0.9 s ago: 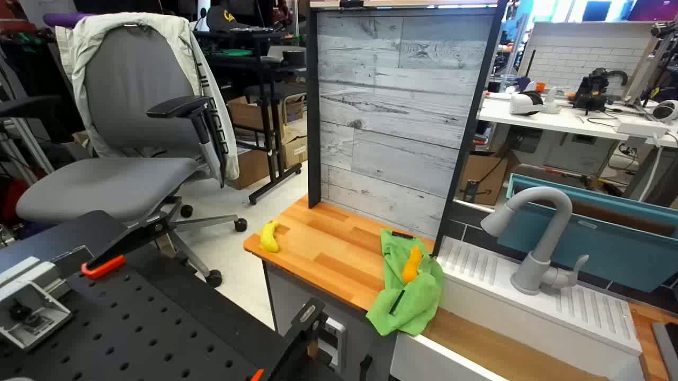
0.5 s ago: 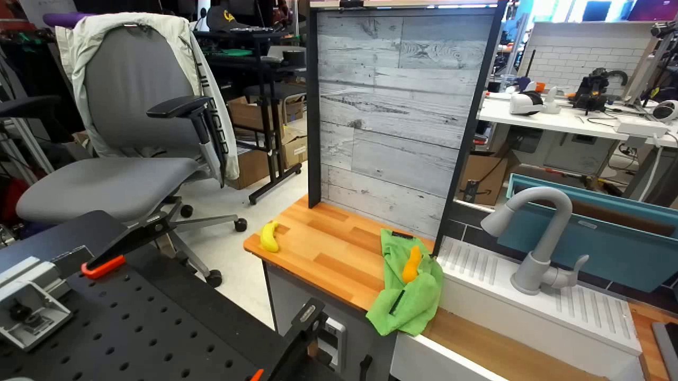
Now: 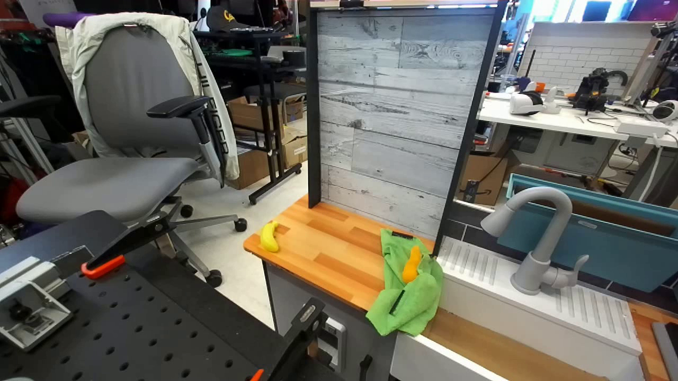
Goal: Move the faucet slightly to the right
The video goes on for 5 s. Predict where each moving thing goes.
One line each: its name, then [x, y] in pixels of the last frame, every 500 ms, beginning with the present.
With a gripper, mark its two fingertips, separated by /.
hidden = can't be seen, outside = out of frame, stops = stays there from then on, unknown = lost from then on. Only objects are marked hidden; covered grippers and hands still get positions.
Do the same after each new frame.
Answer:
gripper: outside outside [400, 64]/[345, 48] [463, 129]/[411, 107] [497, 179]/[448, 150] [524, 203]/[481, 169] [532, 211]/[496, 177] [528, 223]/[509, 203] [517, 215]/[509, 207] [521, 217]/[512, 209] [529, 222]/[517, 214]

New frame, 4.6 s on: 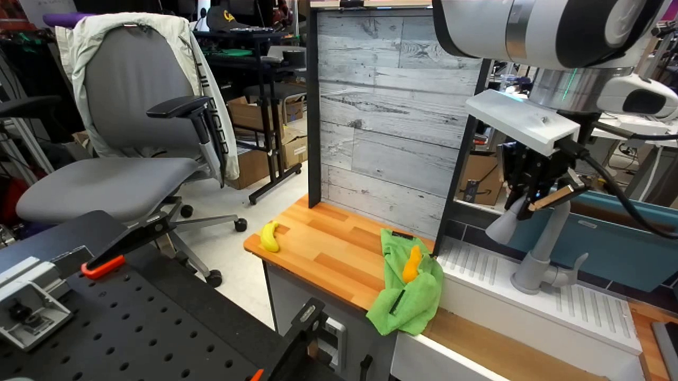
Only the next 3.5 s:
gripper: [523, 218]/[512, 210] [531, 223]/[519, 215] [548, 234]/[533, 225] [554, 235]/[538, 227] [596, 253]/[545, 232] [620, 260]/[544, 231] [623, 257]/[548, 229] [638, 229]/[559, 200]

